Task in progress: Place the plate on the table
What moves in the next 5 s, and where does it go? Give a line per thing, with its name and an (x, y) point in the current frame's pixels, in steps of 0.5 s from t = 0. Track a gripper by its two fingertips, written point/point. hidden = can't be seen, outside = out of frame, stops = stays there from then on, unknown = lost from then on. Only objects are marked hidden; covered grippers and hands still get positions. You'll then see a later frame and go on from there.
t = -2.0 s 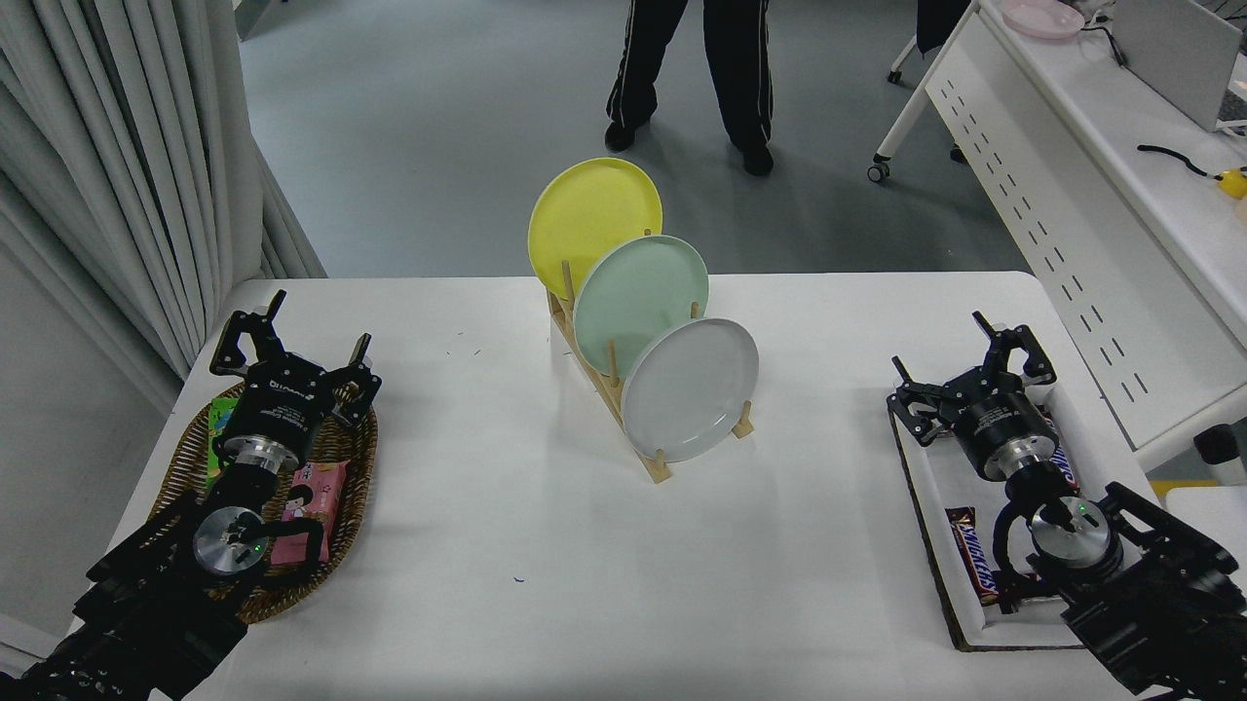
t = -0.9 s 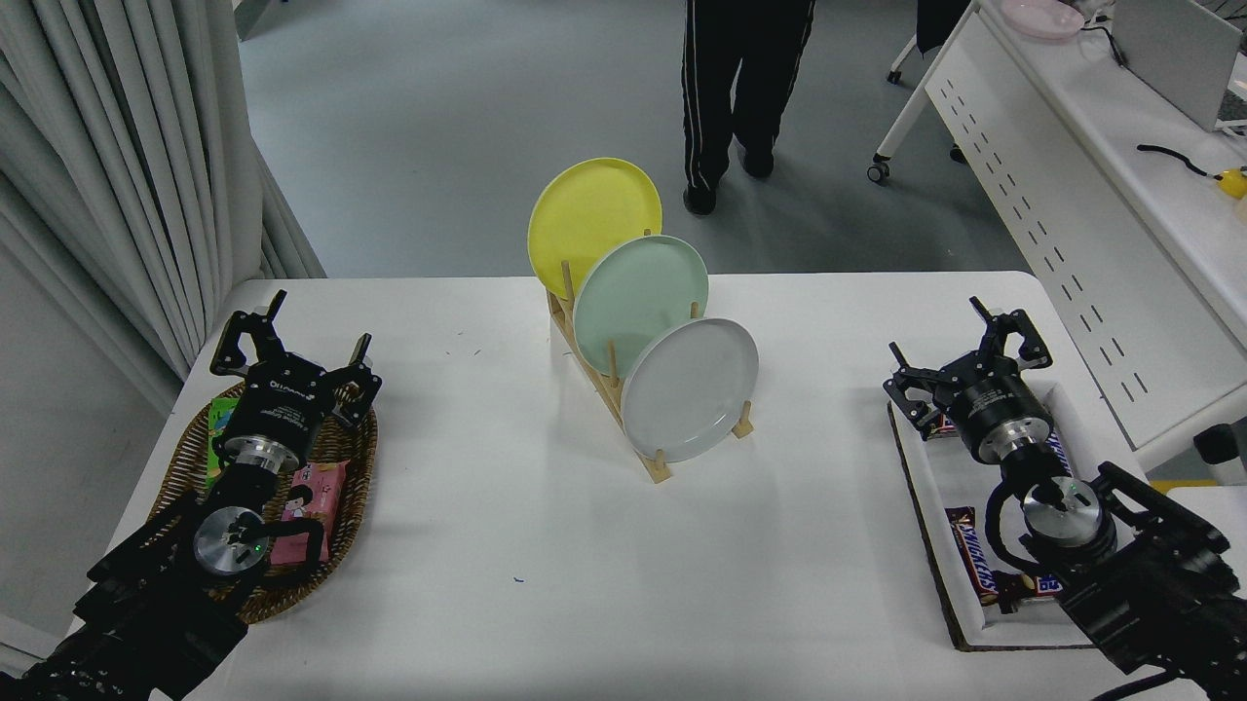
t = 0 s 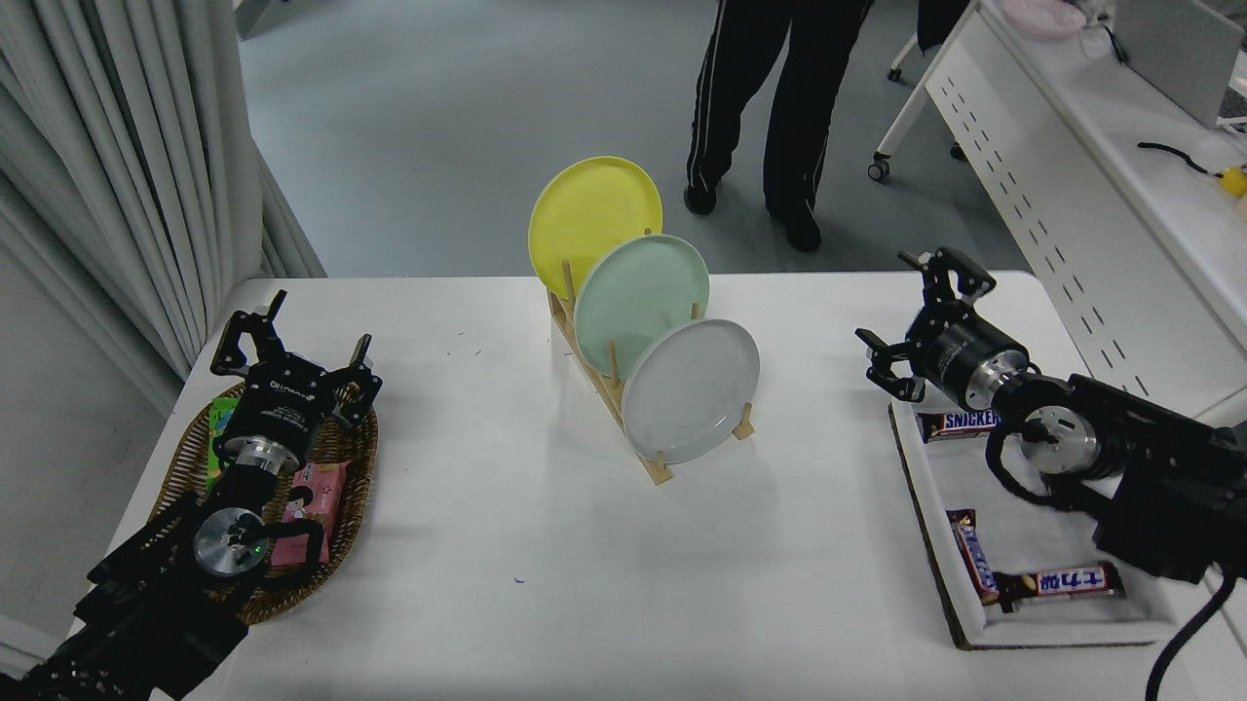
robot's right gripper: (910, 253)/(871, 322) (863, 244)/(855, 321) (810, 255)/(818, 335) (732, 261)/(745, 342) (705, 266)/(714, 346) (694, 274)/(698, 336) (689, 282)/(692, 323) (691, 303)/(692, 317) stops

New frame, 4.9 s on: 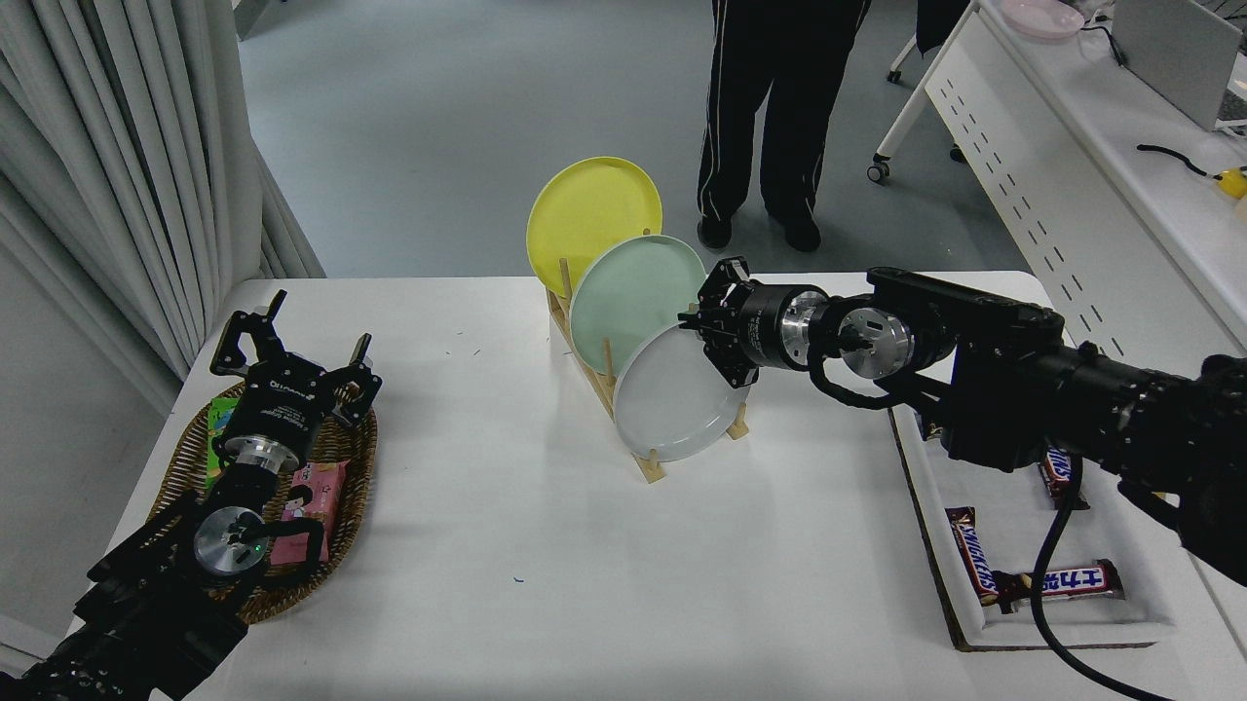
gray plate: (682, 389) (687, 381) (701, 341) (657, 287) (618, 310) (619, 434) (636, 540) (644, 574) (651, 585) stops
robot's right gripper: (690, 310)/(690, 310) (693, 306)/(693, 306) (712, 259)/(712, 259) (687, 190)/(687, 190) (654, 190)/(654, 190) (679, 355)/(679, 355) (700, 487)/(700, 487) (715, 530)/(715, 530) (719, 547)/(719, 547) stops

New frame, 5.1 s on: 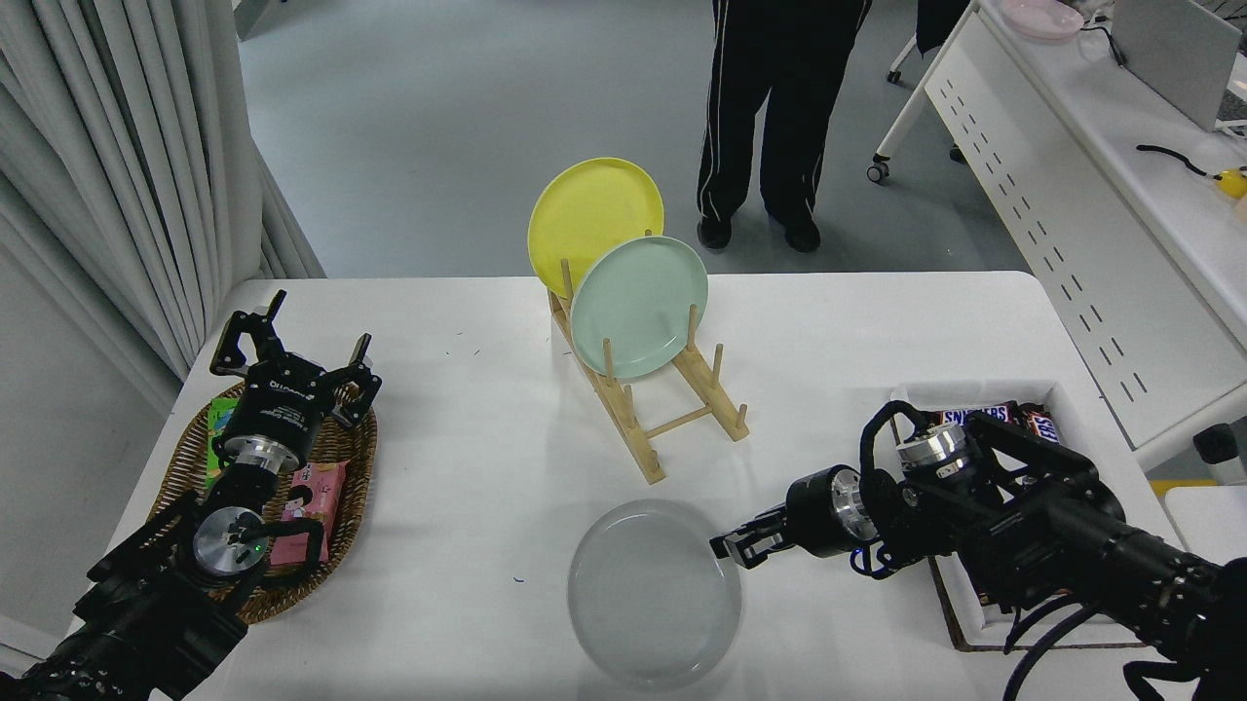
robot's right gripper: (724, 556)/(724, 556) (735, 549)/(715, 562) (747, 513)/(700, 547) (718, 367)/(679, 423) (749, 223)/(704, 294) (848, 187)/(785, 252) (890, 255)/(820, 307) (950, 303)/(874, 343) (949, 332)/(875, 368) stops

